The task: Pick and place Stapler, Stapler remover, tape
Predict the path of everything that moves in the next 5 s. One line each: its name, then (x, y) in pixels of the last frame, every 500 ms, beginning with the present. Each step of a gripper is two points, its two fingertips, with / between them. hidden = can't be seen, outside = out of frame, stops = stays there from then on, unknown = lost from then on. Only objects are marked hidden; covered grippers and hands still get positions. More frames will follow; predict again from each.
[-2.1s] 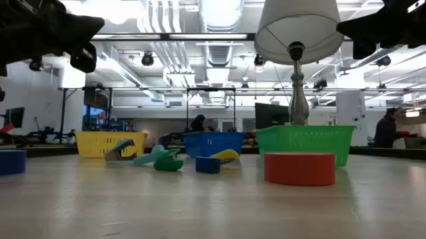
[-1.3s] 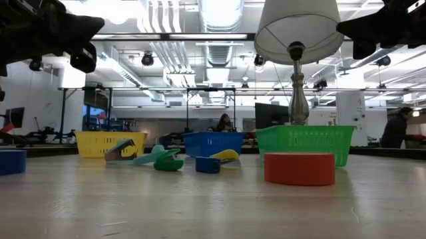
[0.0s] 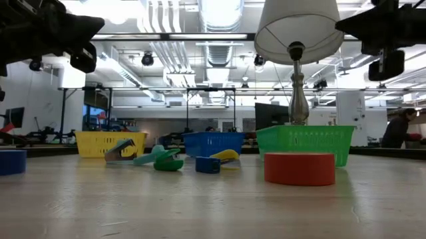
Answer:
robot's left gripper: (103, 33)/(102, 31) (103, 33)/(102, 31) (104, 33)/(102, 32) (114, 28)/(114, 26) (114, 26)/(113, 24) (114, 32)/(114, 30) (116, 34)/(116, 32) (122, 2)/(122, 1) outside stops
robot's right gripper: (335, 25)/(335, 25) (335, 26)/(335, 26) (333, 25)/(333, 25) (331, 26)/(331, 26) outside (330, 15)/(330, 15) (325, 29)/(325, 29) (277, 3)/(277, 3) outside outside/(284, 1) (248, 49)/(269, 77)

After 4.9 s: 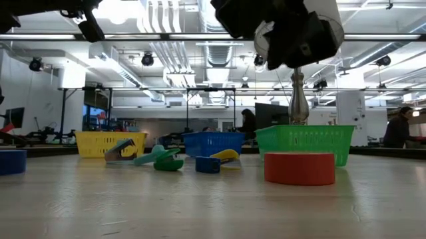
red tape roll: (300, 169) (300, 169) (300, 169) (258, 97) (233, 44) (269, 69) (279, 107) (288, 136) (290, 139) (298, 153) (300, 156)
robot's right gripper: (249, 38)/(270, 67) (277, 127)/(293, 138) (288, 184)/(300, 184) (271, 134)/(273, 135) (211, 33)/(214, 36) (259, 72)/(260, 73) (273, 115)/(274, 115) (285, 142)/(286, 142) (284, 145)/(286, 146) (292, 152)/(294, 151) (292, 152)/(295, 151)

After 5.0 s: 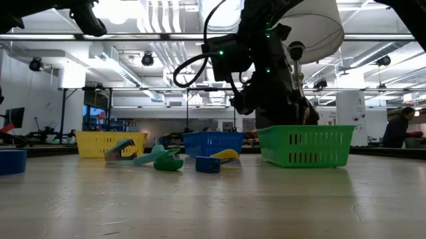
yellow stapler: (225, 159) (225, 159) (225, 159) (225, 159) (225, 159) (225, 159) (225, 159) (225, 159) (225, 159) (219, 152) (204, 136)
robot's left gripper: outside outside (130, 7)/outside (129, 4)/outside outside outside outside stops
robot's right gripper: (292, 152)/(295, 151) (289, 110)/(293, 112) (197, 23)/(203, 33) (190, 73)/(201, 86) (207, 122)/(216, 133) (215, 141)/(222, 147) (220, 145)/(226, 150) (221, 149)/(226, 154) (227, 156)/(231, 160) (227, 161)/(231, 164) (212, 145)/(214, 147)

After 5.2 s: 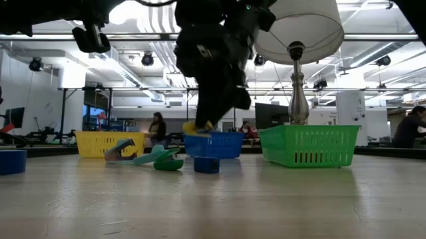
yellow stapler: (198, 129) (194, 88) (212, 103) hidden hidden hidden hidden hidden hidden hidden hidden
robot's right gripper: (198, 125)/(201, 128) (194, 87)/(197, 89) (210, 104)/(213, 105) (217, 129)/(221, 130) (209, 131)/(212, 132) (200, 142)/(204, 143) (193, 142)/(199, 143) (198, 143)/(209, 144) (189, 125)/(200, 130) (166, 103)/(177, 111) (169, 101)/(181, 109)

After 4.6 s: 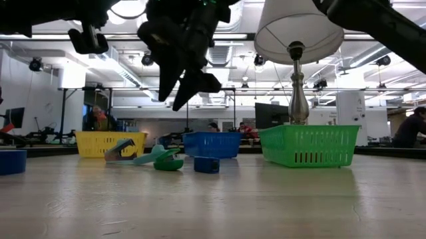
blue stapler: (207, 165) (207, 165) (207, 165) (207, 165) (207, 165) (207, 165) (210, 151) (212, 130) (211, 119) (209, 126) hidden
robot's left gripper: outside outside outside (125, 0)/outside stops
robot's right gripper: (161, 101)/(173, 109) (181, 104)/(193, 111) (195, 130)/(216, 137) (192, 157)/(225, 163) (198, 173)/(223, 176) (200, 173)/(211, 175) (196, 162)/(203, 163) (206, 130)/(211, 131) (212, 121)/(216, 122) (204, 128)/(208, 129) (207, 143)/(212, 144)

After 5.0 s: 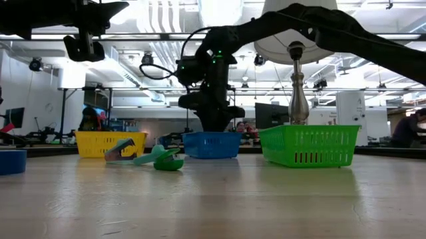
green stapler: (168, 160) (168, 160) (168, 160) (168, 160) (168, 160) (168, 160) (168, 160) (169, 156) (174, 138) (185, 121) (198, 127)
robot's left gripper: (125, 1)/outside (125, 2)/outside (125, 1)/outside (125, 0)/outside (125, 0)/outside outside outside outside outside outside outside
robot's right gripper: (207, 143)/(212, 144) (206, 150)/(213, 151) (205, 130)/(214, 132) (173, 88)/(183, 96) (155, 114)/(172, 123) (160, 147)/(180, 153) (153, 161)/(172, 166) (159, 162)/(166, 164) (163, 135)/(168, 137) (181, 114)/(185, 116) (200, 124)/(204, 125)

